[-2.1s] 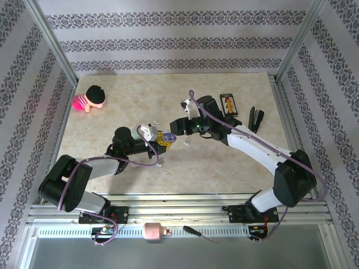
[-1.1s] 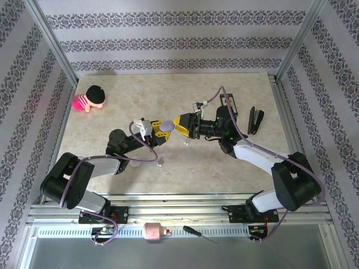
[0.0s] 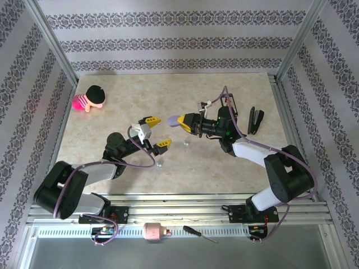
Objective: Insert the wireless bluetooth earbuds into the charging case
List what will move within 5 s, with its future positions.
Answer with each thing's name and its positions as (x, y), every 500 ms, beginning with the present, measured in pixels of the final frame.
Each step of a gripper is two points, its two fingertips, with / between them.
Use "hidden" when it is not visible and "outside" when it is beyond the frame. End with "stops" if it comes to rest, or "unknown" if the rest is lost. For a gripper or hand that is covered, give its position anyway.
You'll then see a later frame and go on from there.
purple charging case: (175, 121) (179, 119) (183, 115) (186, 113) stops
white charging case: (135, 162) (135, 162) (135, 162) (135, 162) (135, 162) (135, 162) (138, 160) (151, 150) (164, 140) (166, 140) (168, 138)
robot's left gripper: (160, 121)/(170, 139) (146, 123)/(161, 137) (127, 128)/(147, 133) (121, 138)/(141, 140) (123, 162)/(140, 161) (129, 164)/(142, 163) (131, 165)/(140, 164) (147, 152)/(154, 154) (160, 142)/(166, 147) stops
robot's right gripper: (178, 120)/(179, 122) (183, 117)/(185, 119) (182, 111)/(186, 113) (191, 110)/(202, 114) (193, 117)/(205, 119) (192, 116)/(203, 119) (191, 116)/(202, 119) (188, 119)/(196, 121) (172, 134)/(179, 134) (163, 141)/(169, 141) (165, 141)/(167, 141)

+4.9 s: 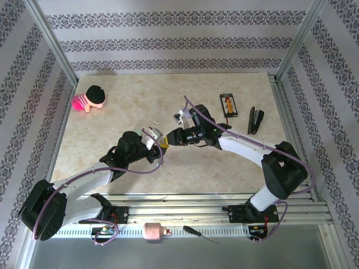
white charging case: (167, 140) (174, 130) (177, 134) (177, 143) stops
robot's left gripper: (161, 140)/(167, 145) (158, 136)/(170, 147) (174, 143)/(177, 156) (179, 146)/(179, 155) (179, 148)/(179, 152) stops
robot's right gripper: (165, 141)/(167, 141) (174, 132)/(176, 131) (181, 135)/(181, 133) (181, 147)/(181, 145) (181, 148)/(181, 147) (180, 147)/(182, 141) (181, 144)/(181, 143) (181, 147)/(181, 146) (180, 148)/(183, 141) (181, 140)/(185, 132) (187, 129)/(196, 119)

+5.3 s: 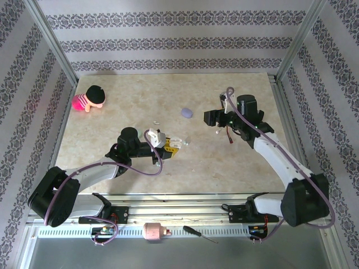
robot's right gripper: (204, 114)/(217, 112) (210, 118)/(223, 118) (208, 124)/(221, 124) (208, 127)/(220, 127) (208, 134)/(219, 134) (211, 132)/(221, 131) (209, 139)/(218, 137) (213, 131)/(220, 131) (213, 131)/(219, 132) (213, 133)/(218, 133) (213, 133)/(216, 134)

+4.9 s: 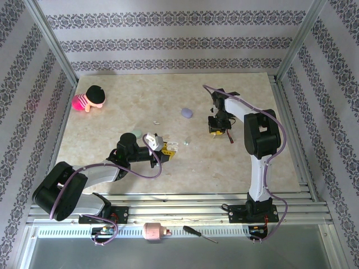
white charging case: (172, 146) (173, 146) (173, 143) (173, 140) (173, 137) (173, 136) (173, 135) (173, 134) stops
white earbud: (214, 134) (210, 133) hidden hidden (176, 136) (175, 135) (174, 135) (173, 135) stops
robot's left gripper: (173, 149)/(174, 152) (174, 149)/(174, 152) (174, 146)/(175, 149) (175, 140)/(176, 143) (176, 139)/(177, 142) (176, 138)/(177, 141) (175, 137)/(176, 139) stops
robot's right gripper: (213, 133)/(216, 134) (209, 130)/(212, 130) (197, 126)/(200, 125) (184, 128)/(186, 126) (177, 131)/(179, 128) (174, 133)/(177, 131) (173, 134)/(176, 132) (172, 136)/(176, 132) (174, 132)/(184, 123) (175, 133)/(183, 127) (179, 133)/(188, 126)

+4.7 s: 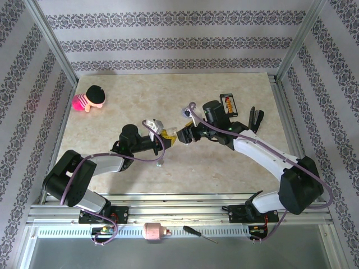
white charging case: (172, 132) (172, 131) (171, 131) (160, 125) (132, 116) (117, 114) (116, 115) (117, 116) (118, 117) (122, 117) (136, 119)
white earbud: (171, 133) (171, 133) (171, 132) (160, 126) (132, 117) (117, 116) (116, 117) (117, 118) (118, 118) (122, 119) (136, 121)
robot's left gripper: (174, 135)/(175, 137) (174, 135)/(175, 137) (174, 133)/(175, 136) (165, 130)/(167, 133) (131, 118)/(134, 119) (117, 117)/(121, 117) (117, 118)/(121, 118) (118, 118)/(122, 119) (119, 119)/(122, 120) (124, 120)/(127, 120) (141, 122)/(144, 123)
robot's right gripper: (177, 133)/(185, 127) (176, 136)/(185, 127) (178, 134)/(187, 128) (180, 131)/(189, 125) (163, 125)/(172, 120) (149, 120)/(158, 117) (147, 123)/(154, 120) (149, 124)/(155, 121) (153, 124)/(156, 122) (168, 126)/(171, 125) (204, 136)/(208, 135)

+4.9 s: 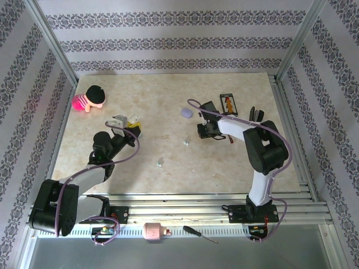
white charging case: (134, 119) (146, 120) (149, 122) (152, 124) (152, 125) (152, 126) (152, 127) (152, 127) (157, 128) (166, 125) (171, 119)
white earbud: (134, 120) (145, 122) (149, 124) (152, 126) (152, 127) (152, 128) (151, 129) (151, 129) (156, 130) (166, 127) (170, 122)
robot's left gripper: (136, 122)/(139, 123) (148, 123)/(151, 125) (153, 126)/(155, 128) (155, 127)/(157, 129) (154, 128)/(156, 130) (154, 129)/(156, 132) (154, 129)/(156, 132) (154, 129)/(156, 132) (159, 132)/(161, 134) (169, 126)/(171, 129) (172, 120)/(175, 123)
robot's right gripper: (202, 133)/(205, 133) (203, 137)/(211, 136) (202, 140)/(212, 139) (205, 139)/(214, 138) (207, 139)/(215, 135) (208, 141)/(213, 138) (209, 141)/(213, 138) (209, 141)/(212, 139) (203, 132)/(206, 131) (191, 120)/(193, 120) (174, 117)/(176, 117)

